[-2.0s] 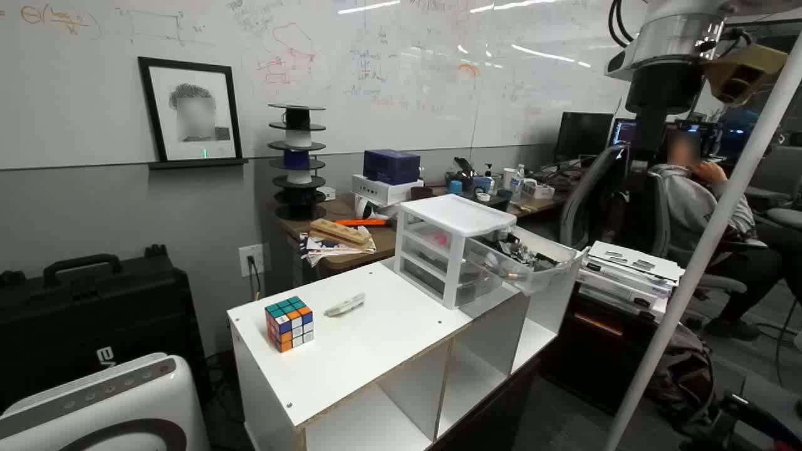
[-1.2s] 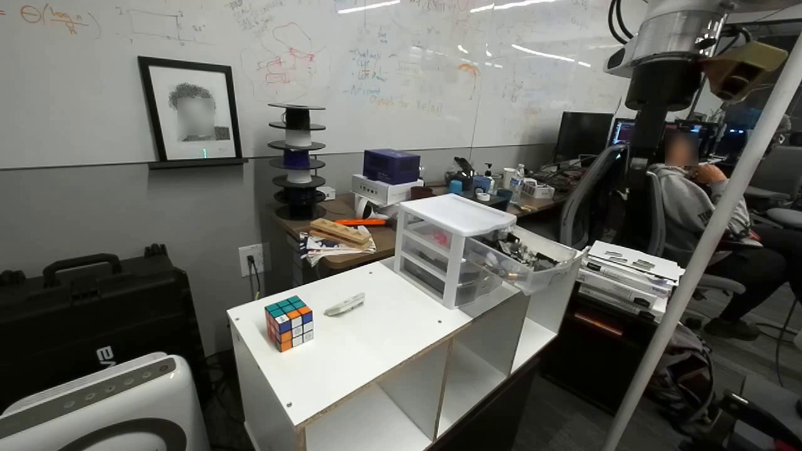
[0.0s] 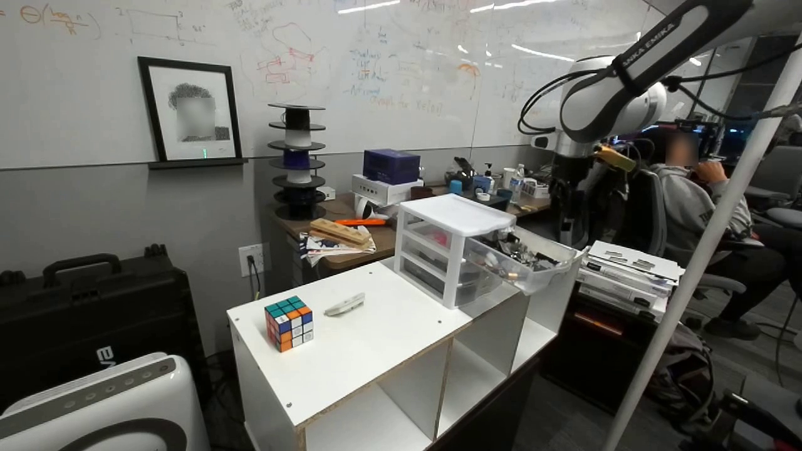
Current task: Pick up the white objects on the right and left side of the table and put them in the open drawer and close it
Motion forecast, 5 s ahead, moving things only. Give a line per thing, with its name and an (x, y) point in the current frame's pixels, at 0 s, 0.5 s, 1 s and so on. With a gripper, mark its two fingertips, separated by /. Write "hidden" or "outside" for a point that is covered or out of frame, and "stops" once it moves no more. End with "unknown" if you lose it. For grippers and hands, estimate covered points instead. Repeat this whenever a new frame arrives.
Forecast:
white plastic piece: hidden hidden hidden hidden hidden (518, 236) (528, 204) (543, 224) (558, 244) (550, 252) (539, 253)
gripper: (554, 215)/(565, 231) (529, 223)/(535, 239) (513, 231)/(517, 245) (514, 250)/(518, 259) (521, 258)/(522, 260) (522, 237)/(522, 238) (530, 200)/(531, 201) (539, 197)/(541, 199) (571, 236)/(574, 239) (550, 236)/(552, 238) (531, 228)/(538, 241)

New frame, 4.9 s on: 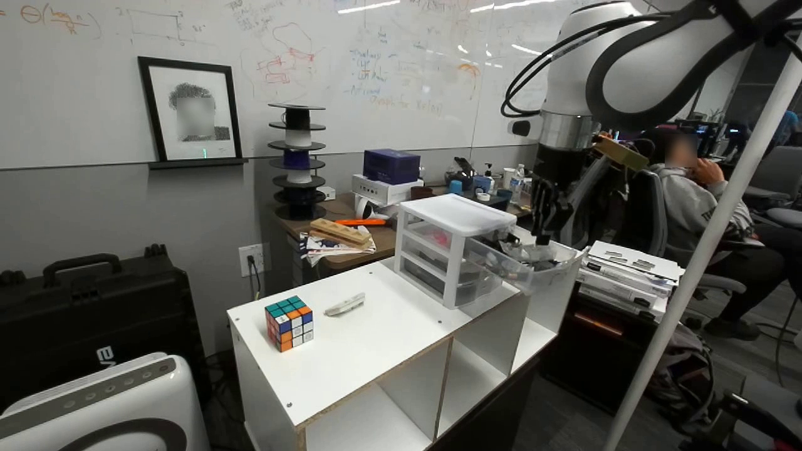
white pen-shaped object: (345, 306) (345, 306) (345, 306) (345, 306) (345, 306) (345, 306) (345, 306) (348, 303) (364, 289) (378, 255) (419, 192)
gripper: (537, 236)/(541, 244) (522, 193)/(534, 214) (468, 207)/(495, 235) (432, 250)/(466, 272) (384, 261)/(414, 283) (352, 277)/(379, 302) (334, 284)/(356, 308) (344, 302)/(353, 309) (371, 297)/(377, 302) (377, 258)/(383, 263) (394, 191)/(398, 197)

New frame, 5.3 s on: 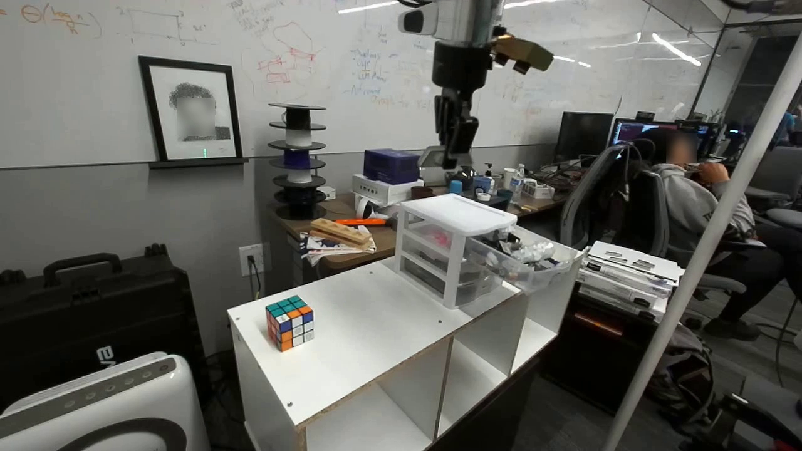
white plastic piece: (538, 253) (538, 253) (538, 253) (538, 253) (538, 253) (538, 253) (538, 253) (538, 253) (536, 253) (529, 250) (514, 244)
white pen-shaped object: (441, 158) (524, 169) (534, 212) (523, 228) (511, 244) (510, 244) (510, 244) (510, 244) (508, 244) (501, 242) (490, 237)
clear plastic drawer: (520, 258) (520, 258) (520, 258) (520, 258) (520, 258) (520, 258) (520, 258) (520, 258) (518, 257) (508, 254) (493, 247)
gripper: (443, 164)/(447, 170) (534, 176)/(538, 180) (544, 220)/(546, 224) (524, 238)/(526, 245) (521, 207)/(528, 225) (552, 194)/(562, 212) (602, 211)/(605, 223) (629, 247)/(616, 262) (608, 273)/(598, 284) (568, 283)/(567, 284) (551, 273)/(550, 275)

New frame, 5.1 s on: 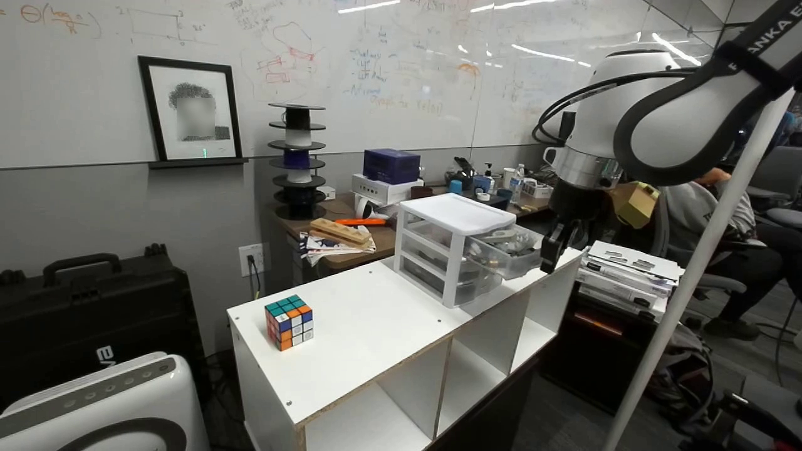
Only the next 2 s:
white plastic piece: (513, 243) (499, 238) (493, 235) hidden hidden
white pen-shaped object: (489, 237) (476, 232) (469, 229) hidden hidden
clear plastic drawer: (491, 246) (478, 239) (472, 236) (462, 231) (457, 228)
gripper: (547, 271)/(546, 273) (528, 261)/(527, 263) (522, 260)/(521, 261) (518, 251)/(516, 252) (515, 222)/(512, 223)

